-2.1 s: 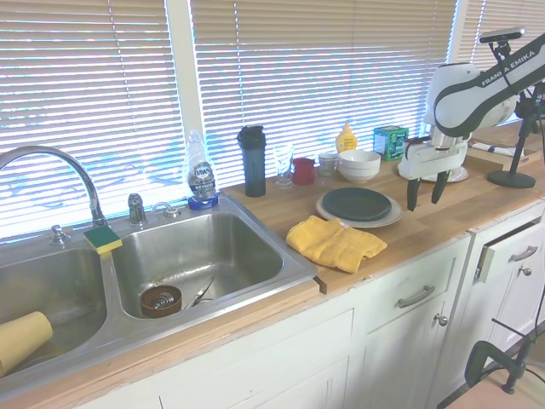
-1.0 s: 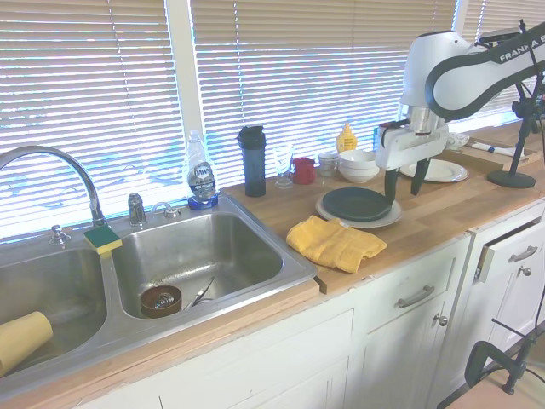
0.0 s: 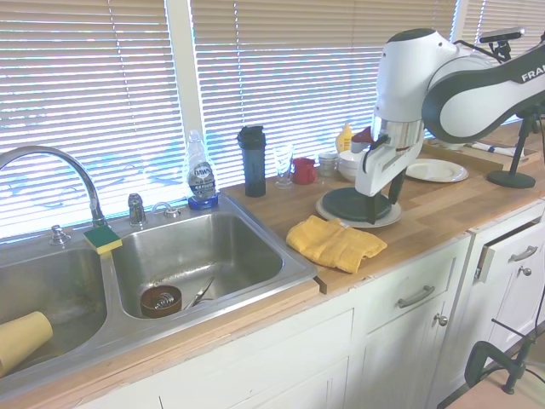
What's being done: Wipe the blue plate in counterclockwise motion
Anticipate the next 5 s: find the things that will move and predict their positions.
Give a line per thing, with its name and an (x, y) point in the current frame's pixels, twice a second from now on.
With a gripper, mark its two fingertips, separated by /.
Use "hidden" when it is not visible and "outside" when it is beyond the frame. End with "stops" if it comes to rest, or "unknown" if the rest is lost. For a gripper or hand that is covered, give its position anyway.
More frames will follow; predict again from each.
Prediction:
yellow towel: (336, 243) (336, 243) (336, 243) (336, 243) (336, 244) (337, 244) (337, 243) (335, 240) (333, 236) (337, 215) (344, 194)
gripper: (391, 202)/(372, 219) (383, 217)/(365, 239) (371, 234)/(354, 259) (359, 244)/(338, 269) (358, 240)/(335, 263) (355, 242)/(331, 262) (350, 245)/(333, 258) (342, 251)/(337, 255) (334, 233)/(333, 234) (342, 194)/(342, 194) (356, 160)/(356, 160)

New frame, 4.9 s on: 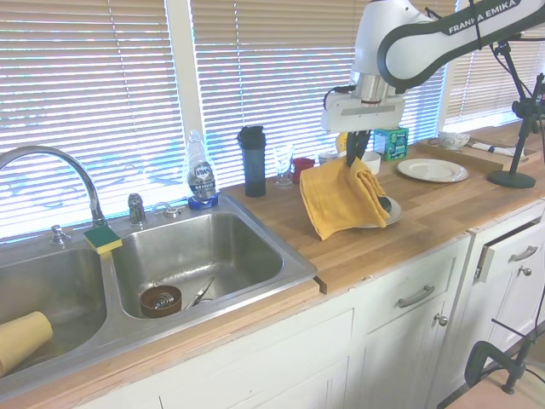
yellow towel: (341, 196) (353, 186) (362, 178) (361, 185) (359, 198) (361, 199) (354, 204) (363, 204) (376, 195) (368, 191) (361, 197)
gripper: (353, 166)/(353, 166) (368, 145)/(368, 145) (376, 147)/(376, 147) (366, 163)/(366, 163) (360, 195)/(360, 195) (358, 197)/(358, 197) (339, 204)/(339, 204) (366, 213)/(366, 213) (385, 206)/(385, 206) (369, 190)/(369, 190) (341, 196)/(341, 196)

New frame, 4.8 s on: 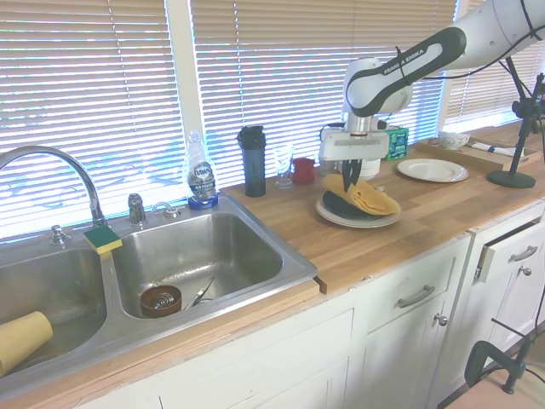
yellow towel: (361, 195) (362, 199) (361, 198) (360, 189) (353, 191) (349, 197) (356, 198) (361, 194) (366, 188) (386, 178) (394, 184)
gripper: (348, 190)/(348, 190) (344, 201)/(344, 201) (376, 201)/(376, 201) (370, 193)/(370, 193) (342, 193)/(342, 193) (340, 201)/(340, 201) (361, 208)/(361, 208) (375, 203)/(375, 203) (379, 187)/(379, 187) (400, 163)/(400, 163) (404, 179)/(404, 179)

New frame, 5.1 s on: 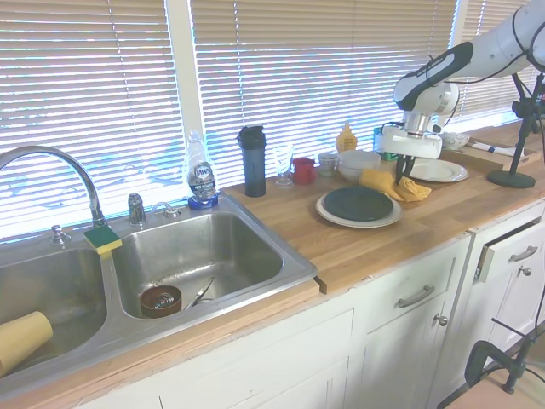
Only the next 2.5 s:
gripper: (401, 183)/(401, 183) (397, 185)/(397, 185) (397, 185)/(394, 185) (403, 186)/(389, 184) (416, 172)/(394, 169) (424, 156)/(401, 154)

